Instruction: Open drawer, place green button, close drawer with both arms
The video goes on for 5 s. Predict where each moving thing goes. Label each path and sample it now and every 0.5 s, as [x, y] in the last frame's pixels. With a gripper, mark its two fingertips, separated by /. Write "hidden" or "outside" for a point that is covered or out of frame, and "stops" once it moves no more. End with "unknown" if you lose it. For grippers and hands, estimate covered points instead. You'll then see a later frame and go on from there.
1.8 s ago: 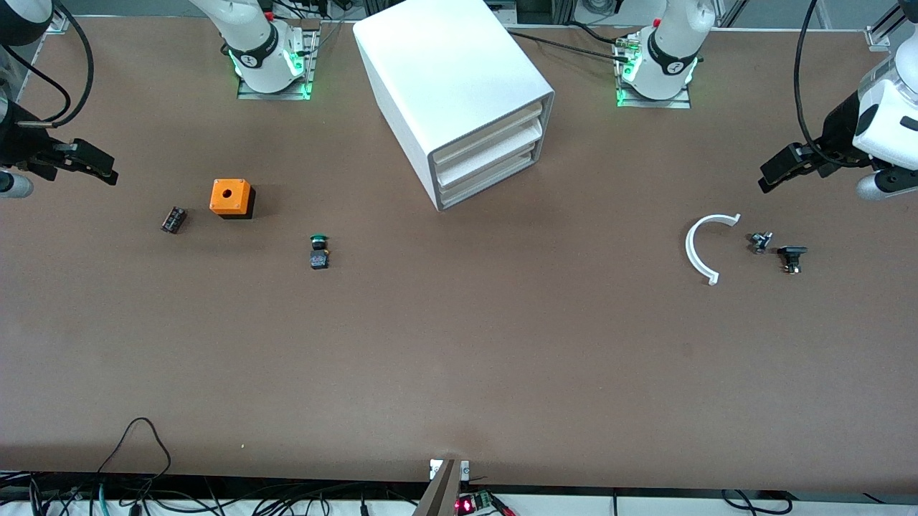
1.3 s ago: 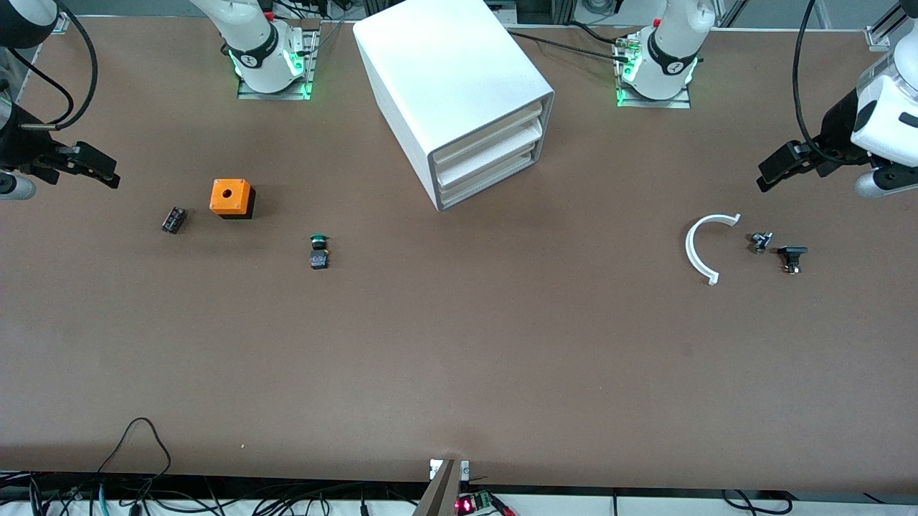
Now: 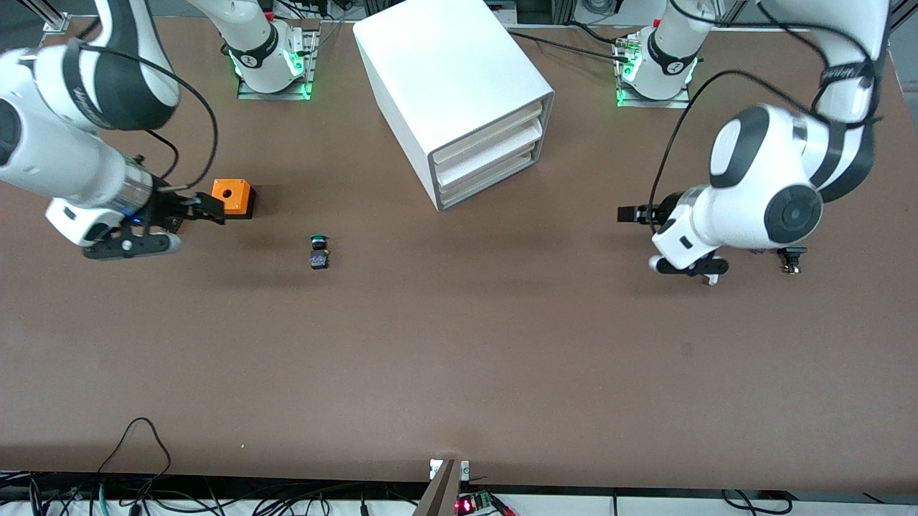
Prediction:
green push button: [318, 251] [318, 251] [318, 251] [318, 251] [318, 251] [318, 251] [318, 251] [318, 251] [318, 257] [327, 268] [369, 264]
white drawer: [472, 151] [472, 151] [472, 151] [474, 153] [484, 165] [495, 181] stops
robot's left gripper: [620, 215]/[662, 216] [540, 198]/[567, 205] [493, 159]/[516, 169] [494, 154]/[506, 159] [514, 193]/[522, 196] [524, 212]/[536, 216] [540, 228]/[564, 233] [598, 258]/[620, 261] [724, 250]/[755, 260] [793, 210]/[844, 219] [787, 203]/[846, 203]
robot's right gripper: [177, 226]/[223, 221] [233, 249]/[276, 241] [265, 248]/[303, 240] [283, 247]/[320, 239] [292, 244]/[328, 240] [296, 249]/[331, 245] [300, 250]/[332, 246] [312, 250]/[327, 248] [313, 254]/[326, 253] [311, 270]/[325, 267] [357, 268]/[370, 260]

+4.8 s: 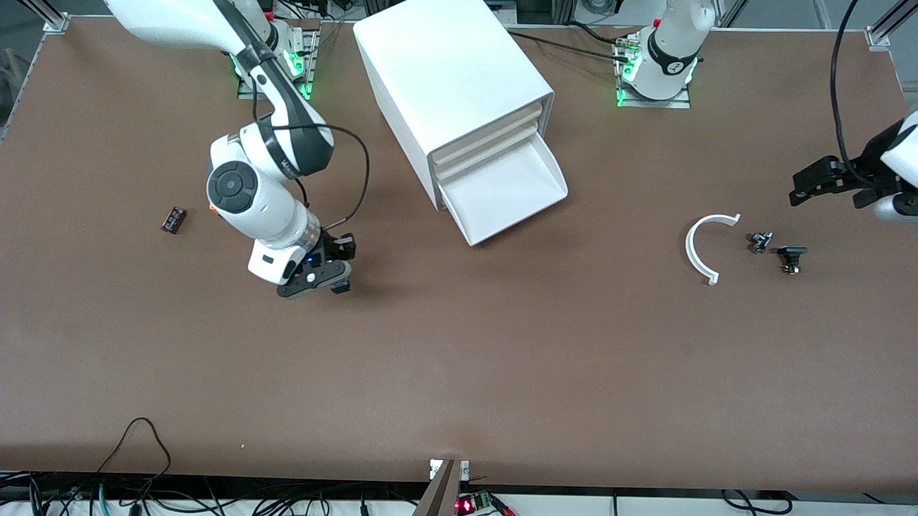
green push button: [337, 275] [404, 251] [474, 214] [497, 188] stops
robot's left gripper: [794, 201]/[852, 203] [789, 203]/[848, 203] [789, 203]/[848, 203] [790, 203]/[849, 203] [790, 203]/[849, 203] [790, 203]/[849, 203] [790, 203]/[849, 203] [790, 203]/[849, 203] [789, 203]/[848, 203] [760, 216]/[817, 218] [617, 273]/[659, 261]
robot's right gripper: [331, 272]/[345, 266] [393, 252]/[405, 241] [470, 223]/[477, 210] [483, 190]/[482, 177] [492, 202]/[489, 189] [495, 201]/[492, 189] [497, 198]/[493, 186] [504, 204]/[497, 177] [491, 228]/[494, 188] [394, 281]/[424, 241] [276, 274]/[328, 265]

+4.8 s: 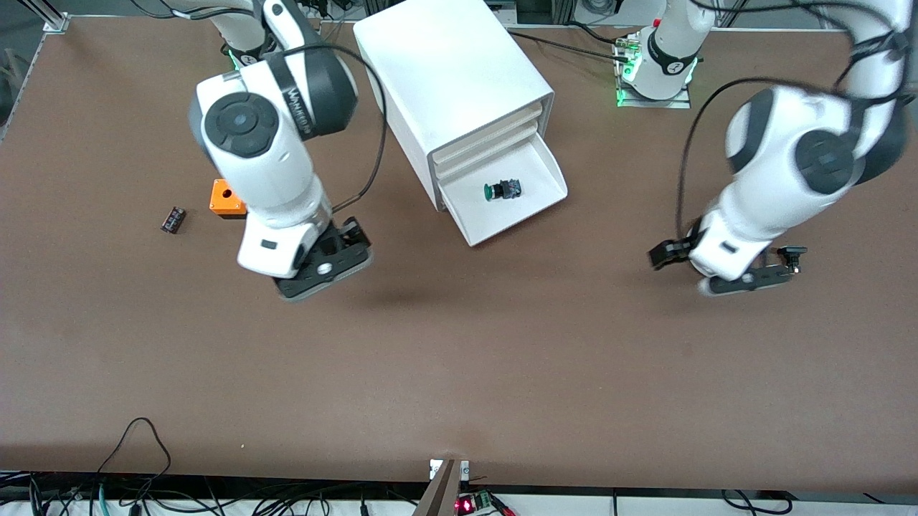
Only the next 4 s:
white drawer: [499, 185] [499, 185] [496, 181] [482, 163] [472, 151] stops
robot's left gripper: [661, 263]/[707, 256] [560, 272]/[595, 257] [535, 254]/[569, 242] [502, 207]/[537, 200] [489, 177]/[524, 175] [522, 227]/[559, 218] [620, 211]/[670, 207] [746, 170]/[805, 172] [766, 172]/[825, 178]
robot's right gripper: [306, 286]/[355, 262] [204, 253]/[257, 261] [67, 225]/[121, 240] [57, 208]/[114, 214] [56, 201]/[113, 205] [63, 180]/[118, 183] stops

